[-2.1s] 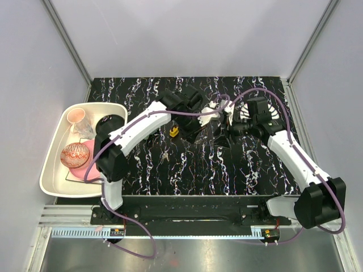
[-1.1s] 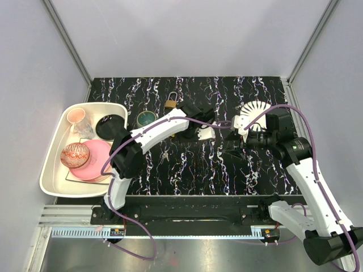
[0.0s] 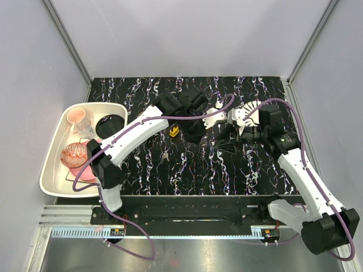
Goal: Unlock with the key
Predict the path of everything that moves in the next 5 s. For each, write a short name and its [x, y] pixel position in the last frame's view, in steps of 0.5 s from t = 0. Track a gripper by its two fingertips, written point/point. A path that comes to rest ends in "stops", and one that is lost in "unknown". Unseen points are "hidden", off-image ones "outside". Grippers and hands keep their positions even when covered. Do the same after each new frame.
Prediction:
robot's left gripper: [199, 144]/[199, 144] [202, 147]/[202, 147] [202, 147]/[202, 147] [202, 148]/[202, 148] [205, 145]/[205, 145] [205, 144]/[205, 144] [205, 145]/[205, 145] [205, 145]/[205, 145] [205, 146]/[205, 146] [205, 147]/[205, 147] [205, 145]/[207, 149]
robot's right gripper: [215, 147]/[215, 139] [211, 146]/[211, 139] [209, 146]/[210, 139] [209, 147]/[209, 140] [211, 145]/[211, 139] [211, 146]/[211, 140] [210, 144]/[210, 138] [210, 146]/[210, 142] [209, 145]/[210, 142] [210, 146]/[210, 146] [210, 145]/[210, 145]

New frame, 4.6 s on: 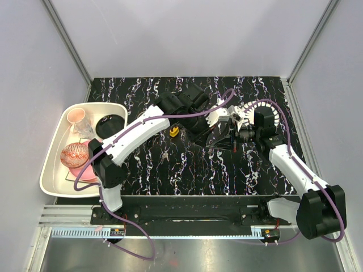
black-headed keys: [212, 143] [212, 143] [212, 143] [212, 144] [212, 144] [212, 144] [212, 144] [212, 143] [214, 141] [216, 139] [218, 137]
robot's left gripper: [205, 147]/[206, 147] [206, 146]/[207, 149] [206, 147]/[206, 147] [207, 147]/[207, 147] [208, 146]/[208, 146] [208, 145]/[208, 145] [208, 145]/[208, 145] [207, 146]/[207, 146] [203, 139]/[208, 149] [175, 118]/[185, 129] [170, 125]/[179, 133]
robot's right gripper: [210, 147]/[210, 147] [210, 145]/[210, 145] [210, 146]/[210, 145] [210, 147]/[210, 142] [211, 149]/[210, 144] [210, 146]/[210, 144] [211, 147]/[211, 146] [211, 147]/[211, 147] [213, 145]/[213, 145] [215, 140]/[215, 140] [217, 138]/[217, 138]

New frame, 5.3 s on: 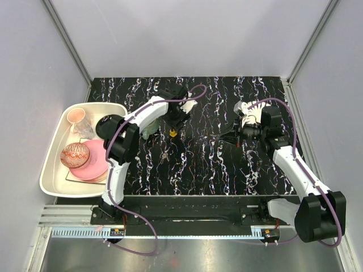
yellow padlock: [174, 131] [173, 132] [175, 132] [184, 122] [197, 120] [201, 126] stops
black-headed keys: [218, 137] [218, 137] [218, 137] [217, 133] [214, 132] [213, 132] [213, 132] [213, 132] stops
robot's left gripper: [171, 125]/[178, 132] [172, 128]/[177, 133] [173, 130]/[176, 133] [183, 121]/[185, 124] [197, 117]/[198, 120] [202, 125]/[202, 127] stops
robot's right gripper: [217, 137]/[217, 137] [217, 137]/[217, 137] [217, 137]/[217, 137] [218, 133]/[218, 133] [214, 132]/[214, 132] [213, 133]/[213, 133] [213, 133]/[213, 133] [213, 132]/[213, 132] stops

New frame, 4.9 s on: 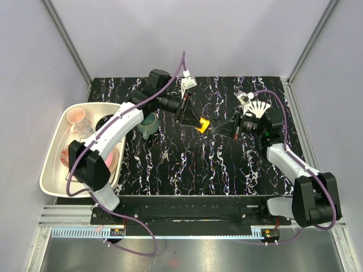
yellow padlock: [202, 125] [204, 121] [205, 121] [205, 123] [205, 126] [203, 132] [201, 131] [200, 127] [200, 125] [200, 125] [201, 128]
black-headed keys: [212, 130] [214, 128] [214, 127] [213, 128] [212, 131] [211, 137] [208, 138] [206, 132] [207, 131] [207, 133] [208, 136]
robot's left gripper: [203, 124]/[203, 126] [204, 121]/[204, 123] [205, 120]/[205, 122] [206, 122]/[207, 124] [205, 124]/[204, 129] [204, 131]/[203, 137] [198, 127]/[199, 130] [200, 125]/[202, 127] [200, 124]/[202, 125] [200, 125]/[202, 126] [204, 128]/[206, 130]
robot's right gripper: [211, 131]/[211, 131] [212, 128]/[212, 128] [212, 127]/[212, 127] [211, 127]/[211, 127] [209, 130]/[209, 130] [208, 137]/[208, 137] [218, 136]/[215, 129] [221, 116]/[222, 109] [207, 133]/[212, 117] [204, 140]/[207, 122] [202, 138]/[206, 120]

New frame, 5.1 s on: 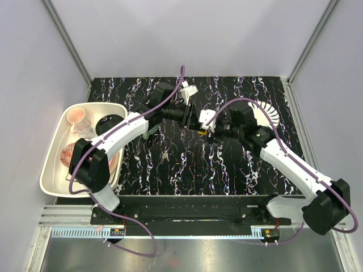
yellow padlock: [202, 129] [201, 128] [202, 128] [202, 131] [203, 131] [205, 130] [207, 128] [210, 123] [211, 120] hidden hidden
black-headed keys: [209, 137] hidden hidden hidden hidden hidden hidden hidden hidden [226, 122] [226, 122]
robot's left gripper: [204, 128]/[206, 130] [204, 127]/[206, 128] [203, 125]/[205, 126] [197, 118]/[203, 124] [198, 122]/[201, 125] [202, 126]/[202, 127] [202, 129]/[203, 133] [200, 130]/[200, 138] [165, 120]/[171, 133] [148, 128]/[158, 137] [152, 105]/[164, 112]
robot's right gripper: [201, 138]/[205, 121] [201, 134]/[204, 123] [201, 133]/[204, 121] [203, 138]/[206, 126] [204, 137]/[208, 126] [204, 138]/[208, 126] [206, 135]/[211, 125] [209, 130]/[214, 121] [215, 122]/[221, 116] [219, 116]/[226, 111] [217, 119]/[228, 112]

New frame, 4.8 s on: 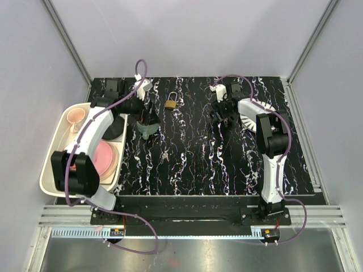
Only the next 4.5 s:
brass padlock: [171, 101] [171, 101] [171, 101] [171, 101] [171, 102] [171, 102] [172, 103] hidden hidden [170, 137]
robot's left gripper: [150, 114]/[161, 122] [164, 98]/[176, 105] [172, 99]/[185, 105] [170, 96]/[183, 104] [172, 96]/[184, 105] [175, 101]/[186, 110] [177, 103]/[188, 113] [186, 113]/[196, 123] [185, 141]/[192, 152] [168, 129]/[177, 138]
robot's right gripper: [218, 119]/[227, 113] [217, 111]/[230, 102] [222, 112]/[236, 101] [222, 119]/[236, 109] [223, 119]/[237, 108] [224, 118]/[239, 107] [225, 118]/[239, 107] [225, 117]/[240, 107] stops

